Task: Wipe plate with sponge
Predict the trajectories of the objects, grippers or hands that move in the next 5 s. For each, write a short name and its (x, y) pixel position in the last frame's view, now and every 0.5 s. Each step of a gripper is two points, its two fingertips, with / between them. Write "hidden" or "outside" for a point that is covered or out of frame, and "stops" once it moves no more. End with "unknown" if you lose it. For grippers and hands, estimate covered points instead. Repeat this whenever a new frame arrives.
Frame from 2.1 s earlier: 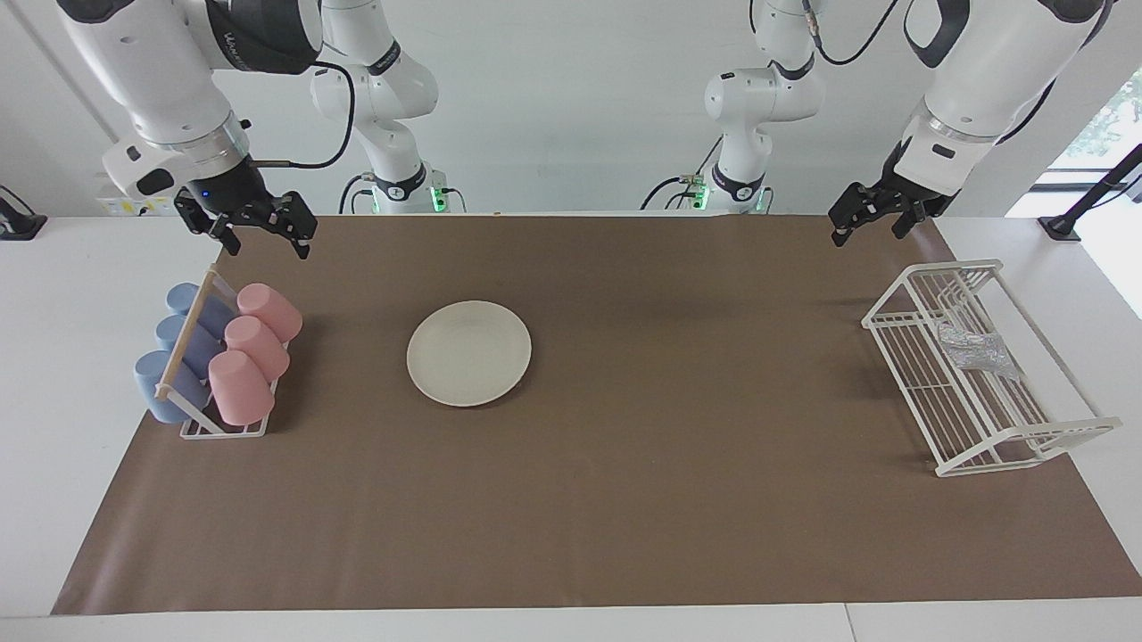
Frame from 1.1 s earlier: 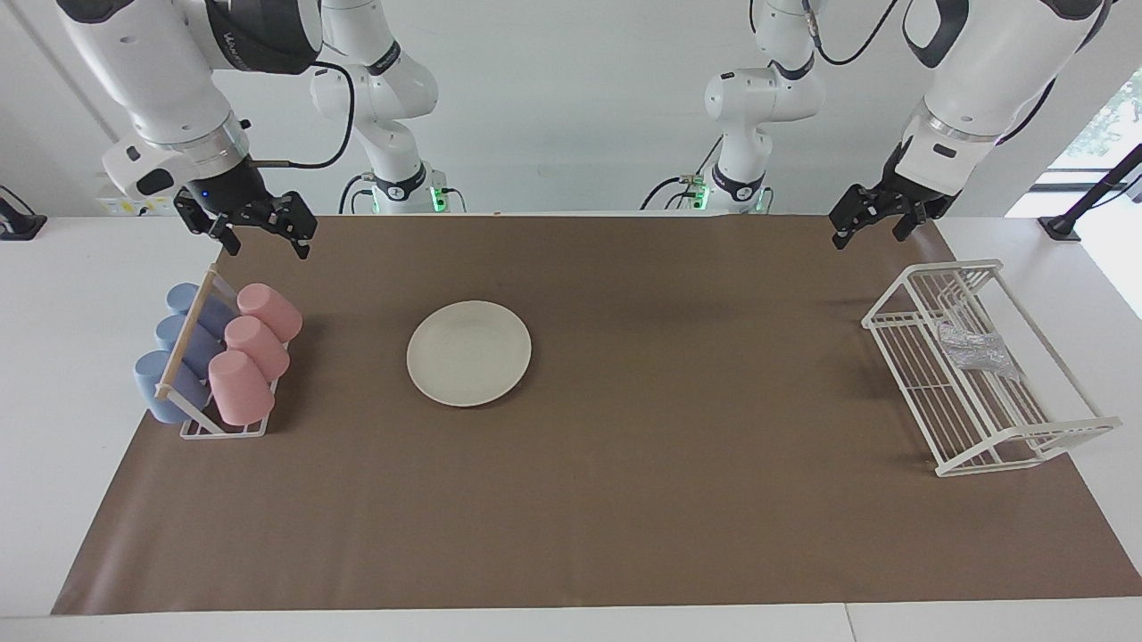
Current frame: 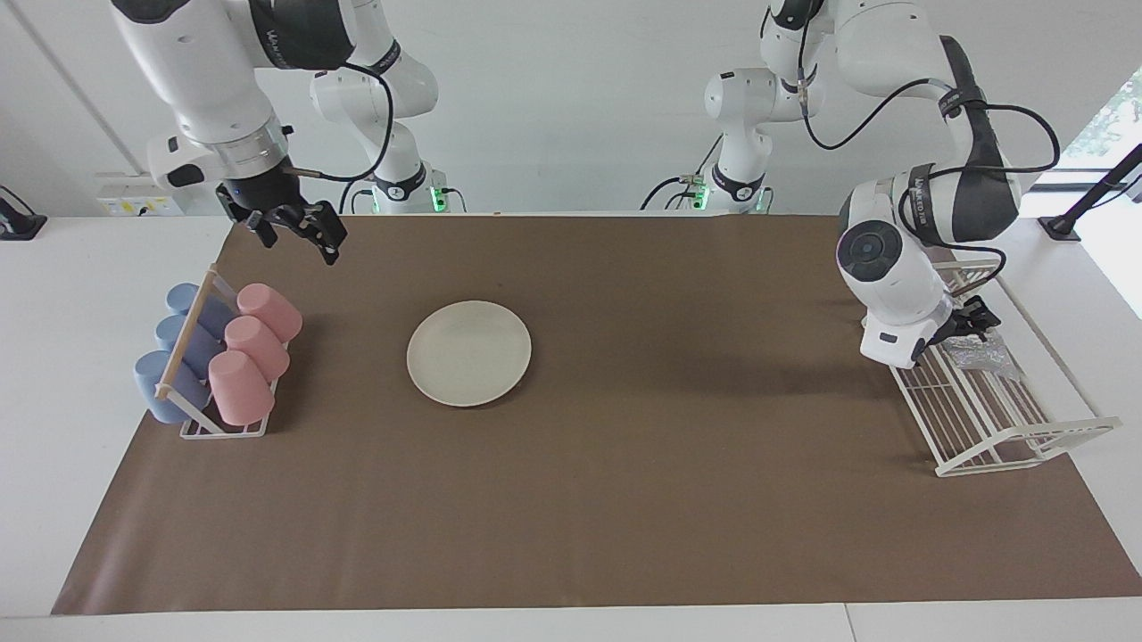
silver mesh sponge: (978, 351) (978, 352) (981, 355) (992, 350) (976, 335) (880, 303) (790, 274) (719, 259) (679, 251) (643, 248) (627, 248)
robot's left gripper: (919, 359)/(980, 335) (927, 362)/(985, 340) (949, 356)/(963, 351) (956, 354)/(959, 353) (967, 321)/(971, 320) (871, 285)/(873, 284) (797, 265)/(799, 265) (736, 246)/(736, 247) (702, 239)/(702, 240) (654, 233)/(654, 234) (646, 232)/(646, 234)
robot's right gripper: (271, 244)/(329, 259) (321, 236)/(371, 261) (367, 228)/(412, 257) (375, 225)/(419, 255) (396, 218)/(432, 252) (421, 211)/(446, 251) (447, 206)/(468, 246) (465, 224)/(485, 261) (533, 222)/(554, 261) (596, 212)/(619, 252) (615, 217)/(636, 252)

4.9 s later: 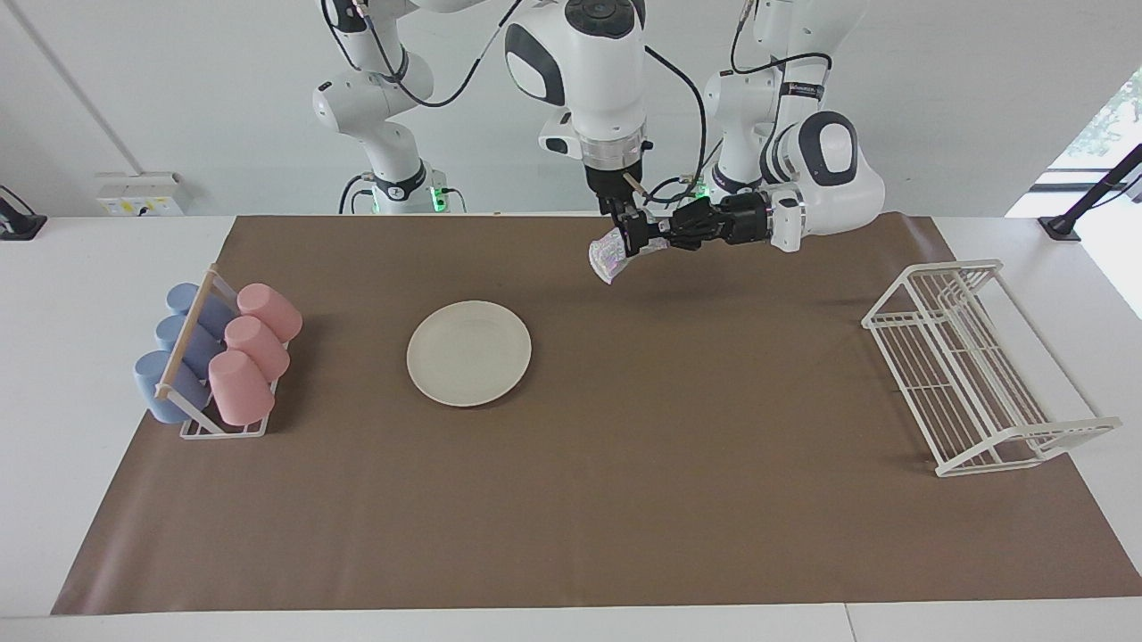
silver mesh sponge: (626, 248) (628, 250) (628, 250) (626, 250) (614, 257) (551, 311) (494, 321) (493, 323) (471, 333) (443, 340) (469, 333)
robot's left gripper: (645, 232)/(645, 234) (648, 232)/(647, 234) (648, 232)/(648, 233) (648, 231)/(648, 232) (656, 221)/(651, 239) (669, 218)/(660, 245) (696, 231)/(706, 248) (749, 228)/(787, 238) (806, 225)/(858, 225) (810, 223)/(862, 223) (825, 187)/(879, 188)
robot's right gripper: (610, 215)/(632, 253) (617, 218)/(638, 255) (621, 237)/(633, 259) (625, 248)/(628, 253) (613, 257)/(615, 262) (547, 315)/(548, 319) (490, 326)/(491, 330) (487, 325)/(488, 329) (468, 338)/(469, 341) (442, 345)/(444, 349) (470, 338)/(472, 342)

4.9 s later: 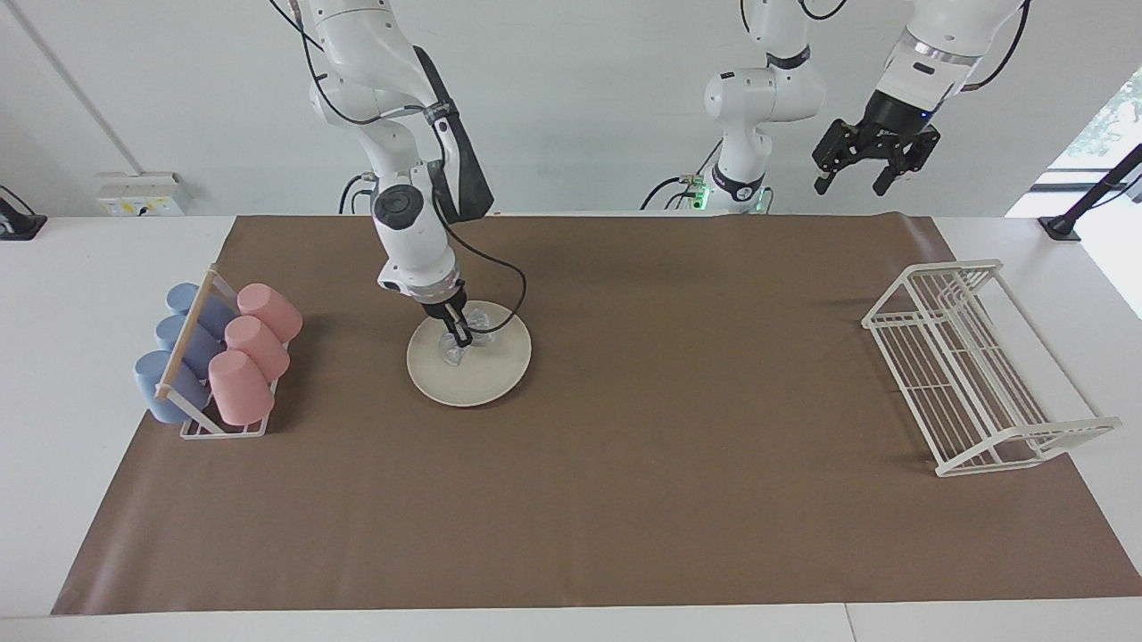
silver mesh sponge: (464, 333) (496, 330) (441, 351) (480, 351) (509, 339) (535, 296) (561, 257) (565, 230) (582, 217) (594, 214) (594, 214)
robot's left gripper: (822, 190)/(876, 191) (828, 186)/(882, 186) (828, 186)/(882, 186) (828, 186)/(882, 186) (828, 186)/(882, 186) (828, 186)/(882, 186) (827, 184)/(881, 185) (819, 173)/(873, 176) (758, 180)/(790, 199) (679, 178)/(697, 208) (640, 185)/(650, 223)
robot's right gripper: (462, 341)/(464, 345) (494, 333)/(496, 336) (441, 356)/(444, 360) (485, 351)/(487, 355) (506, 345)/(508, 349) (533, 305)/(535, 309) (562, 259)/(564, 264) (562, 233)/(563, 237) (583, 220)/(584, 225) (594, 218)/(596, 222) (594, 219)/(595, 223)

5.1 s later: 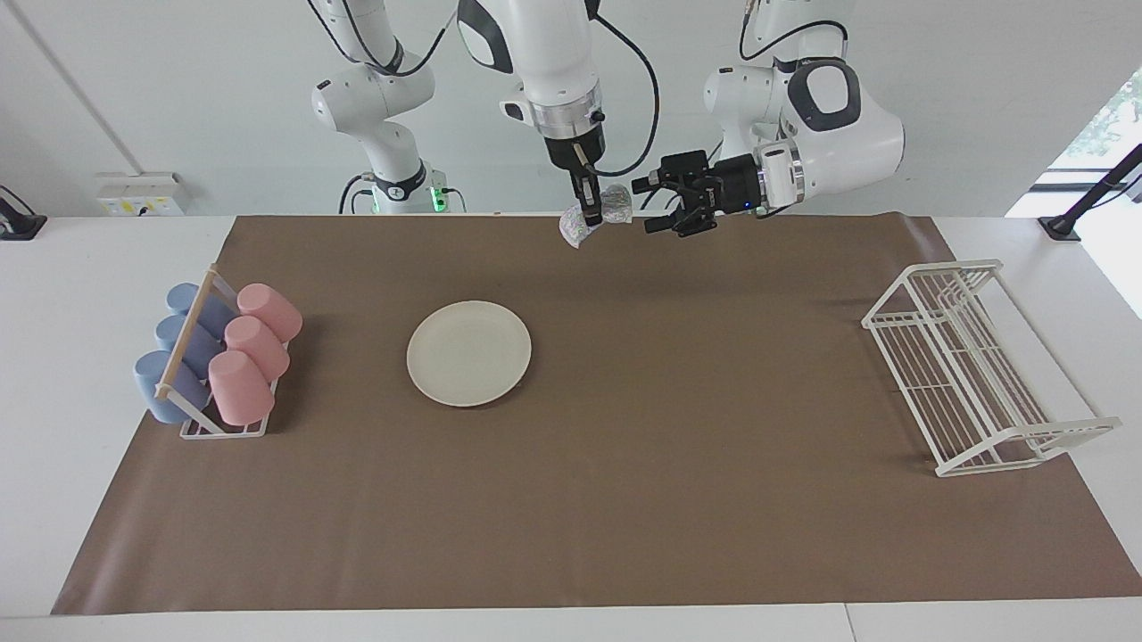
silver mesh sponge: (594, 214) (594, 215) (594, 216) (593, 217) (602, 223) (654, 249) (750, 264) (861, 264) (949, 275) (980, 298) (974, 314)
robot's left gripper: (634, 187)/(645, 224) (617, 194)/(624, 215) (617, 202)/(617, 204) (617, 202)/(617, 204) (622, 205)/(622, 206) (674, 233)/(675, 234) (759, 253)/(761, 253) (860, 245)/(863, 244) (930, 256)/(933, 254) (955, 298)/(958, 297) (950, 314)/(952, 312)
robot's right gripper: (594, 219)/(595, 223) (594, 219)/(595, 223) (593, 221)/(594, 226) (590, 220)/(593, 229) (562, 215)/(578, 253) (453, 245)/(489, 278) (354, 265)/(408, 281) (287, 259)/(346, 267) (277, 247)/(337, 254) (242, 246)/(302, 252) (244, 246)/(304, 252)

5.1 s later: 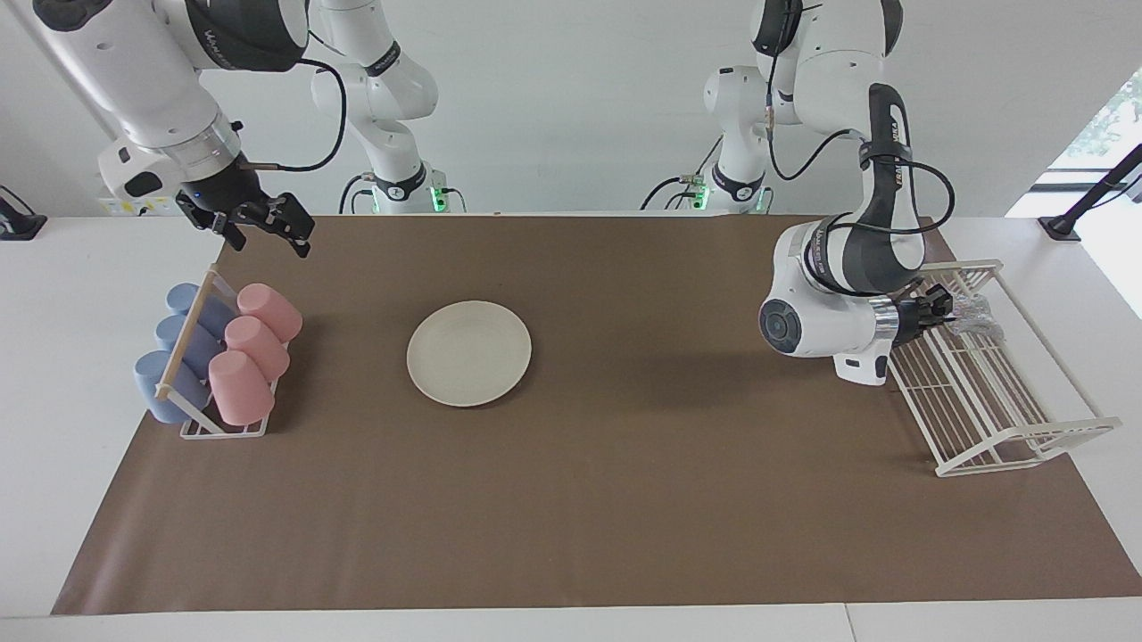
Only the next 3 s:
robot's left gripper: (947, 317)/(949, 316) (940, 329)/(942, 327) (931, 337)/(948, 323) (899, 352)/(943, 315) (885, 307)/(936, 271) (888, 241)/(937, 222) (843, 238)/(896, 228)

